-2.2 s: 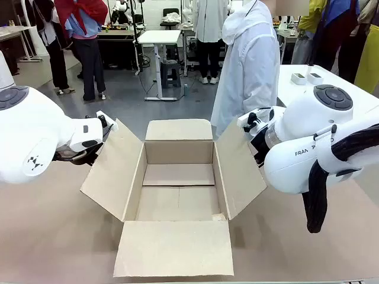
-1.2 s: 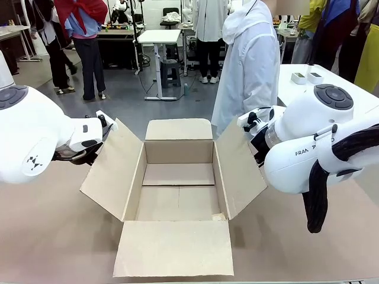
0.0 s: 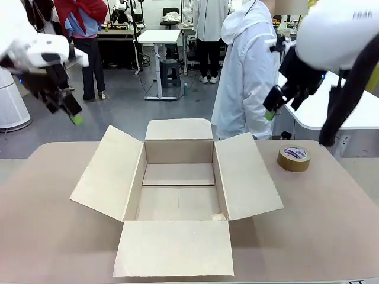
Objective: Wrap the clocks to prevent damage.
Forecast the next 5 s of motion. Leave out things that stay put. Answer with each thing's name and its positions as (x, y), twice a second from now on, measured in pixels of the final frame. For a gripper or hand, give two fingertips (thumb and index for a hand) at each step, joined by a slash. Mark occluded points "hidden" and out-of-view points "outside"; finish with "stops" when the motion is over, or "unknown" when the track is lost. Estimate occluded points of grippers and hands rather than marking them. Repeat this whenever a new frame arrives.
small white digital clock: hidden (298, 79) (298, 79) (298, 79) (299, 79) (302, 78) (309, 80) (319, 86) (321, 97) stops
hand on the right: outside outside outside (292, 72)/(298, 67) (293, 77)/(303, 72) (296, 80)/(308, 74) (302, 82)/(314, 75) (312, 89)/(325, 81) (314, 98)/(329, 93) (313, 91)/(326, 86) (311, 78)/(321, 77)
robot's left gripper: (78, 119)/(57, 108) (85, 90)/(63, 75) (82, 96)/(60, 83) (52, 70)/(51, 62) (18, 60)/(26, 54) (10, 81)/(19, 76) (10, 84)/(18, 79) (14, 84)/(21, 80) (21, 85)/(25, 82) (23, 84)/(24, 83) (21, 82)/(21, 82)
robot's right gripper: (292, 106)/(267, 115) (287, 78)/(258, 92) (284, 79)/(256, 92) (301, 53)/(293, 55) (324, 55)/(325, 52) (326, 78)/(326, 77) (324, 80)/(323, 81) (323, 80)/(322, 81) (320, 81)/(320, 81) stops

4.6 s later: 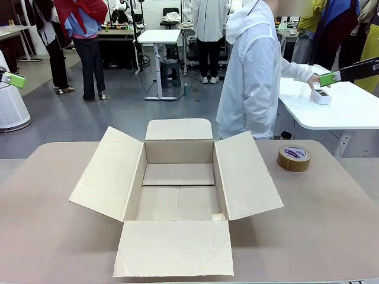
small white digital clock: (315, 78) (315, 78) (316, 78) (318, 72) (325, 74) (332, 75) (338, 88) (336, 94) (335, 98) hidden hidden
hand on the right: (313, 89)/(325, 85) (311, 76)/(320, 75) (312, 74)/(323, 72) outside outside (324, 76)/(339, 70) (330, 88)/(344, 84) outside outside outside outside
robot's left gripper: (23, 84)/(24, 83) (21, 83)/(21, 83) (27, 83)/(27, 83) (84, 83)/(84, 83) (117, 128)/(117, 128) (103, 133)/(103, 133) (106, 134)/(105, 134) (110, 151)/(110, 151) (109, 163)/(109, 163) (106, 170)/(106, 170) (113, 188)/(113, 188)
robot's right gripper: (319, 83)/(319, 83) (320, 83)/(320, 83) (313, 81)/(313, 81) (245, 94)/(245, 94) (238, 145)/(238, 145) (242, 150)/(242, 150) (242, 152)/(241, 152) (242, 158)/(241, 158) (251, 170)/(250, 170) (254, 180)/(254, 180) (249, 187)/(248, 187)

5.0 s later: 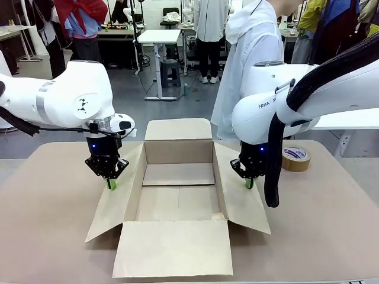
bubble wrap: hidden hidden hidden hidden hidden hidden (342, 108) (352, 107) (355, 106) hidden hidden
hand on the left: outside outside outside outside outside (345, 106)/(351, 112) (359, 105)/(366, 110) (372, 106)/(378, 112) (370, 108)/(376, 113) outside outside

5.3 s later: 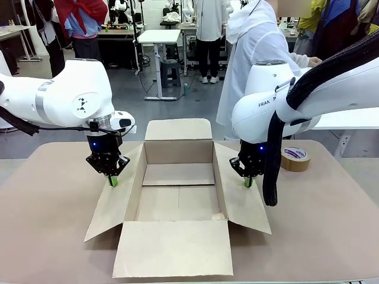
hand on the right: (318, 67)/(324, 64) (299, 76)/(306, 74) outside outside outside outside outside outside outside outside outside

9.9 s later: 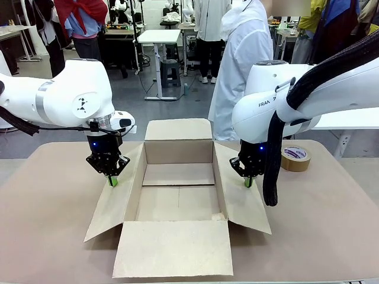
bubble wrap: hidden hidden hidden (223, 102) (206, 100) (182, 128) (178, 157) (178, 185) stops
hand on the left: outside outside (243, 91)/(245, 98) (210, 91)/(205, 102) (193, 90)/(184, 99) (166, 113)/(156, 125) (164, 131)/(151, 147) (169, 147)/(153, 166) (152, 129)/(147, 138) outside outside
hand on the right: outside outside outside (230, 90)/(237, 98) (219, 92)/(228, 102) (195, 114)/(209, 127) (189, 128)/(203, 141) (188, 140)/(200, 153) (213, 137)/(219, 143) outside outside
robot's left gripper: (115, 185)/(115, 185) (115, 185)/(115, 185) (115, 185)/(115, 185) (115, 185)/(115, 185) (115, 185)/(115, 185) (115, 185)/(115, 185) (115, 185)/(115, 185) (115, 185)/(115, 185) (115, 185)/(115, 185) (115, 184)/(115, 184) (104, 152)/(104, 152)
robot's right gripper: (248, 186)/(247, 186) (248, 186)/(247, 186) (248, 186)/(247, 186) (248, 186)/(247, 186) (248, 186)/(247, 186) (248, 186)/(247, 186) (248, 186)/(247, 186) (248, 186)/(247, 186) (248, 186)/(247, 186) (248, 184)/(248, 184) (259, 152)/(259, 152)

